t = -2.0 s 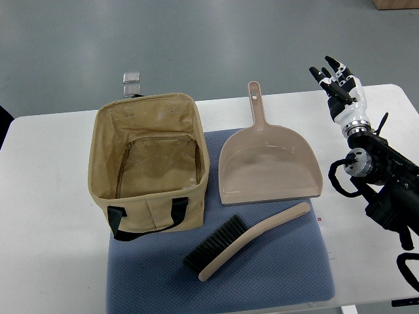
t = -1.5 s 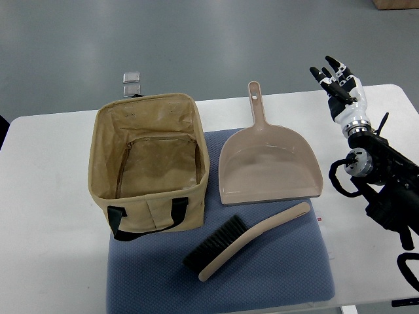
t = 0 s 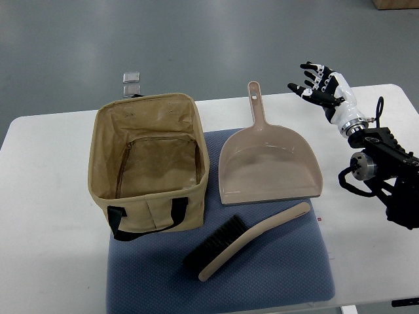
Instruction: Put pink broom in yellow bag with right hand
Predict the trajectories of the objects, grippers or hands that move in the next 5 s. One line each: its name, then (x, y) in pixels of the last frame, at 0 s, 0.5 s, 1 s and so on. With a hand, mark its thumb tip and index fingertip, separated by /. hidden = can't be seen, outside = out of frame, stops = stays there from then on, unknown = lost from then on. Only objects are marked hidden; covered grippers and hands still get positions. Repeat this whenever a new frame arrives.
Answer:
white and black robot hand: (303, 96)/(289, 85) (297, 150)/(277, 135) (290, 203)/(264, 185) (270, 226)/(244, 209) (278, 232)/(252, 217) (279, 233)/(253, 218) (277, 230)/(254, 218) (273, 225)/(256, 218) (270, 222)/(256, 217) (269, 218)/(257, 214) (268, 213)/(257, 210)

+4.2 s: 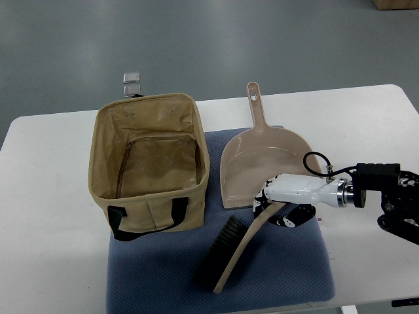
pink broom with black bristles: (236, 243) (237, 239) (239, 231) (248, 209) (256, 186) (282, 137) (273, 76) (204, 82) (155, 148) (160, 159) (160, 162)
white and black robot hand: (269, 220)/(257, 217) (269, 216)/(257, 212) (270, 209)/(259, 205) (280, 189)/(268, 184) (289, 169)/(278, 163) (317, 123)/(306, 115) (312, 63)/(300, 53) (244, 63)/(231, 54) (189, 121)/(177, 116) (194, 131)/(177, 115) (202, 78)/(192, 50)

